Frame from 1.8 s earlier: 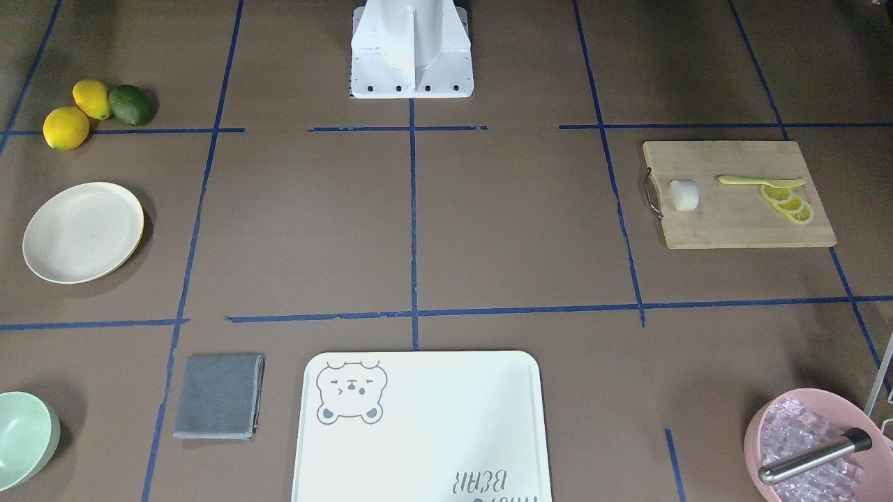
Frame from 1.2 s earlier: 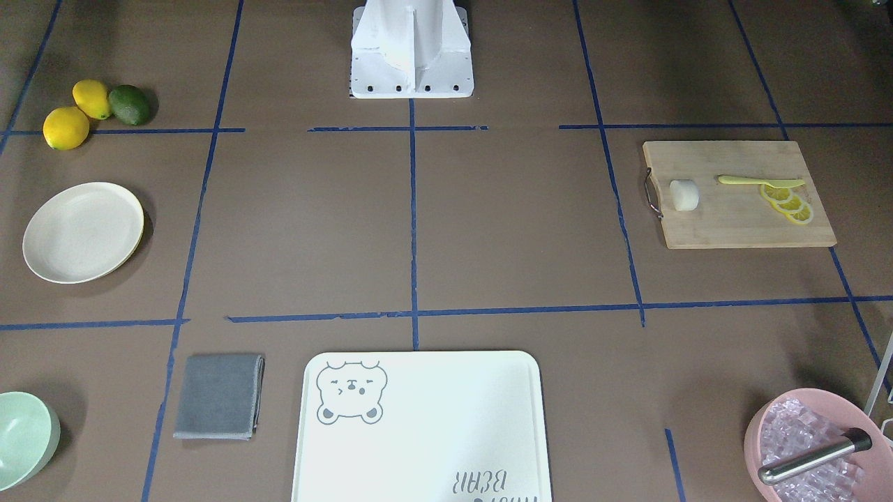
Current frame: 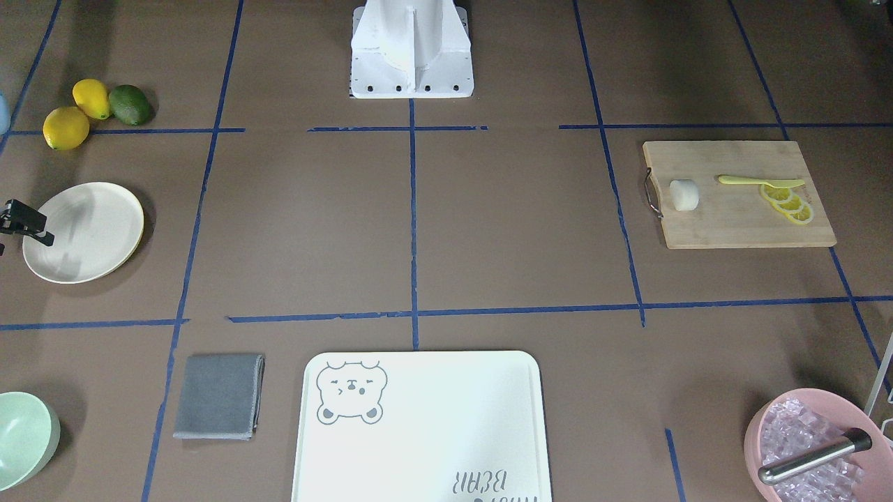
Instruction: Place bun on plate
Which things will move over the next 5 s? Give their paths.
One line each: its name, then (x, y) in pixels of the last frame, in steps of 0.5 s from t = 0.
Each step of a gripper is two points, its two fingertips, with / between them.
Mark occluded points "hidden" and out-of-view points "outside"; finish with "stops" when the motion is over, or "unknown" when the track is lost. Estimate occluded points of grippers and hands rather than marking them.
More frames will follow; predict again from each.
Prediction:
round white plate: (84, 231) (90, 233) (103, 235) (211, 243) (318, 250) (386, 242) (417, 237) stops
robot's right gripper: (49, 238)/(3, 247) (46, 238)/(24, 243) (51, 249)/(49, 249) (116, 276)/(113, 277) (260, 267)/(258, 268) (347, 247)/(344, 248) (369, 236)/(367, 236) (380, 234)/(353, 237) (314, 258)/(262, 260) (162, 291)/(95, 301) outside

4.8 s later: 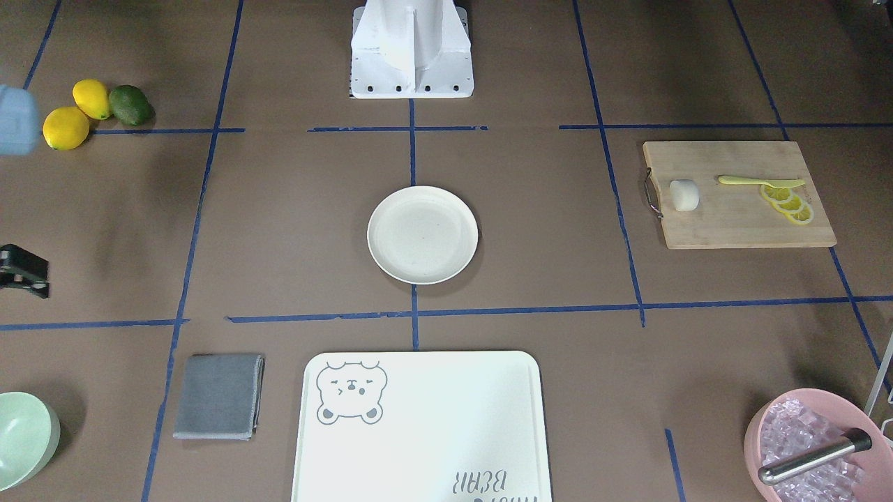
small white bun: (684, 195) (684, 195) (684, 195) (684, 195) (684, 195) (684, 195) (683, 195) (682, 195) (659, 198) (591, 208) (523, 218)
robot's left gripper: outside outside outside outside/(892, 203) (844, 226)/(795, 215) (736, 202)/(690, 199) (706, 195)/(662, 193) (696, 197)/(666, 195) (677, 197)/(670, 197) (634, 212)/(629, 212) (517, 217)/(511, 217)
robot's right gripper: (22, 289)/outside outside outside outside outside outside stops

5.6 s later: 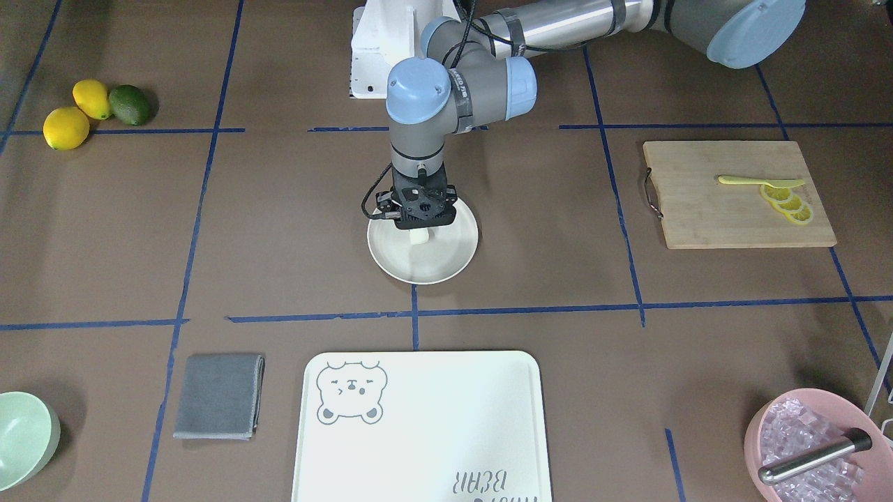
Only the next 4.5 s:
robot's left gripper: (421, 229)/(411, 230) (430, 229)/(396, 232) (464, 230)/(415, 232) (628, 222)/(573, 213) (871, 211)/(810, 197) outside outside stops

